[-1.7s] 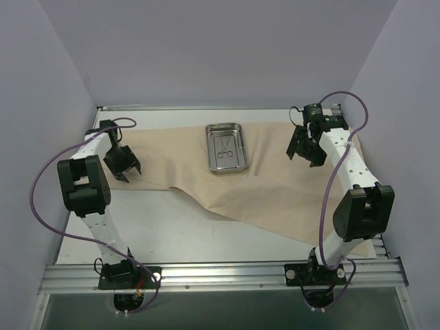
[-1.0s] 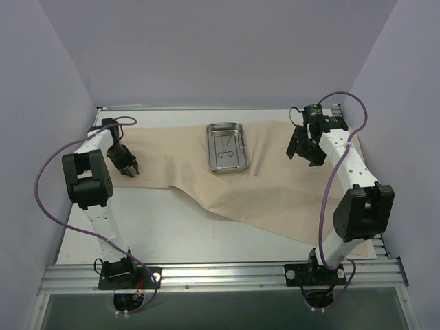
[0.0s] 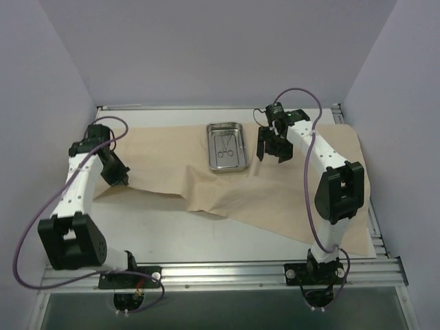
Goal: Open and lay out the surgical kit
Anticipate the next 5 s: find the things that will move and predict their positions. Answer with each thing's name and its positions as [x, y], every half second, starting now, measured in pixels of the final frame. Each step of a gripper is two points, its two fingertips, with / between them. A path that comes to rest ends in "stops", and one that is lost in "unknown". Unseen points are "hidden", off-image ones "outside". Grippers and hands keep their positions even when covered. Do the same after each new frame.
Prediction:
beige cloth wrap: [254, 175] [243, 179] [231, 182] [228, 183] [227, 183] [227, 183] [227, 183] [227, 182] [225, 177] stops
steel tray: [227, 147] [227, 147] [227, 147] [227, 147] [227, 147] [227, 147] [227, 146] [227, 146] [225, 140] [224, 137] [224, 134]
ring-handled forceps: [225, 147] [225, 147] [225, 147] [225, 147] [225, 147] [225, 146] [225, 146] [224, 145] [223, 140] [223, 138] [223, 135]
left gripper: [126, 186]/[128, 184] [117, 191]/[127, 183] [108, 196]/[125, 183] [126, 175]/[140, 164] [133, 161]/[145, 152] [136, 159]/[152, 150] [138, 163]/[155, 155] [139, 165]/[152, 158] [136, 160]/[147, 150] [127, 157]/[140, 147] [118, 153]/[134, 144]
right gripper: [261, 161]/[279, 163] [252, 176]/[270, 177] [244, 191]/[262, 190] [247, 203]/[262, 203] [268, 221]/[286, 224] [278, 174]/[298, 180] [283, 153]/[303, 159] [280, 151]/[300, 157] [274, 146]/[294, 151] [262, 157]/[283, 159] [249, 168]/[271, 168]

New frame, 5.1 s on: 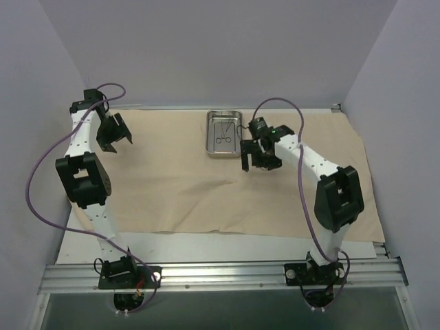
beige cloth wrap: [228, 175] [228, 175] [226, 177] [225, 177] [225, 177] [225, 177] [236, 175] [247, 173] stops
left gripper: [116, 153]/[132, 143] [118, 178]/[135, 170] [105, 190]/[124, 181] [94, 209]/[110, 203] [101, 216]/[112, 207] [108, 211]/[112, 207] [118, 180]/[120, 179] [141, 158]/[157, 154] [108, 166]/[125, 155] [113, 167]/[126, 157] [114, 162]/[125, 154]
right gripper: [246, 171]/[268, 170] [230, 207]/[237, 207] [234, 218]/[244, 216] [216, 194]/[233, 190] [226, 191]/[244, 187] [228, 192]/[246, 188] [227, 191]/[245, 187] [228, 190]/[246, 186] [230, 188]/[247, 185] [235, 187]/[251, 184] [236, 187]/[253, 185]

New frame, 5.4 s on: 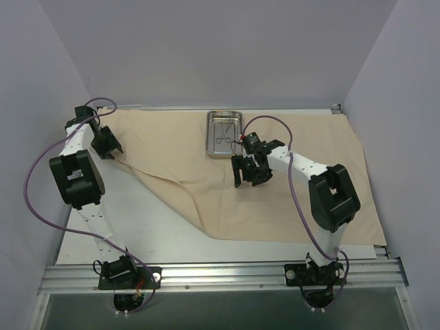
left gripper: [114, 159]/[123, 153] [116, 159]/[122, 155] [117, 159]/[120, 157] [117, 158]/[119, 157] [112, 153]/[115, 151] [115, 165]/[122, 161] [118, 167]/[126, 160] [119, 162]/[127, 154] [123, 164]/[130, 157] [124, 161]/[128, 158] [121, 158]/[124, 156]

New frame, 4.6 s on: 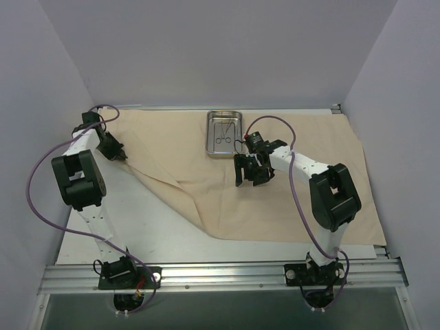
beige cloth wrap: [250, 173] [250, 173] [250, 173] [239, 175] [225, 179] [224, 179] [223, 180] stops
left gripper: [124, 160]/[127, 158] [120, 157]/[123, 155] [118, 162]/[120, 161] [104, 197]/[106, 195] [90, 204]/[93, 202] [108, 195]/[113, 191] [119, 199]/[122, 196] [123, 194]/[126, 191] [137, 182]/[140, 179] stops
right gripper: [238, 186]/[254, 186] [237, 187]/[253, 186] [238, 188]/[254, 187] [235, 192]/[251, 190] [230, 198]/[245, 195] [242, 192]/[253, 191] [251, 200]/[264, 200] [262, 167]/[277, 168] [300, 147]/[304, 149] [284, 146]/[287, 148] [289, 147]/[294, 150]

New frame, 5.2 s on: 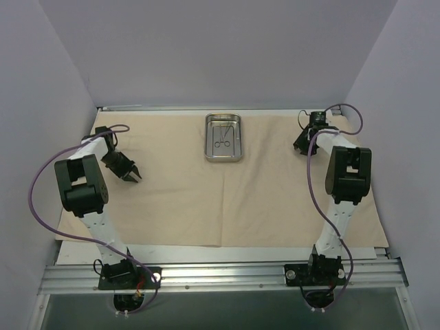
steel tray: [223, 138] [223, 138] [224, 138] [224, 138] [224, 138] [225, 138] [226, 137] [231, 139] [239, 144] [243, 144] [254, 153]
ring-handled forceps: [222, 138] [222, 138] [222, 138] [223, 138] [223, 138] [223, 138] [224, 137] [231, 138] [239, 143] [243, 143] [257, 146]
left gripper: [138, 182]/[142, 179] [138, 184]/[142, 179] [136, 184]/[142, 177] [128, 178]/[136, 169] [133, 173]/[144, 162] [142, 168]/[153, 158] [145, 167]/[155, 157] [146, 167]/[156, 157] stops
right gripper: [295, 148]/[301, 153] [298, 147]/[309, 153] [299, 146]/[314, 153] [292, 143]/[309, 150] [253, 127]/[272, 133] [239, 132]/[252, 136] [241, 137]/[248, 138] [248, 141]/[251, 142] [256, 147]/[259, 148] [261, 148]/[263, 149] [271, 155]/[275, 156]

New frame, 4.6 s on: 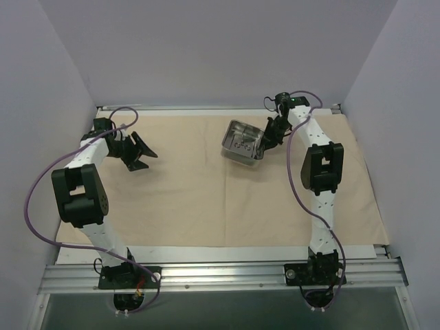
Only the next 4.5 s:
steel tray: [244, 142] [258, 157] [281, 159] [297, 167] stops
ring-handled forceps: [244, 142] [261, 147] [282, 145] [297, 154] [299, 155] [299, 155] [299, 155] [299, 155] [297, 158] [293, 162]
left gripper: [148, 167]/[157, 157] [149, 168]/[158, 157] [151, 171]/[160, 161] [155, 176]/[163, 165] stops
right gripper: [261, 147]/[264, 148] [275, 157]/[278, 158] [297, 158]/[301, 159] [313, 166]/[317, 168] [305, 163]/[310, 164] [296, 158]/[300, 159] [298, 158]/[302, 159] [301, 155]/[305, 156] [296, 156]/[300, 159] [292, 153]/[296, 159]

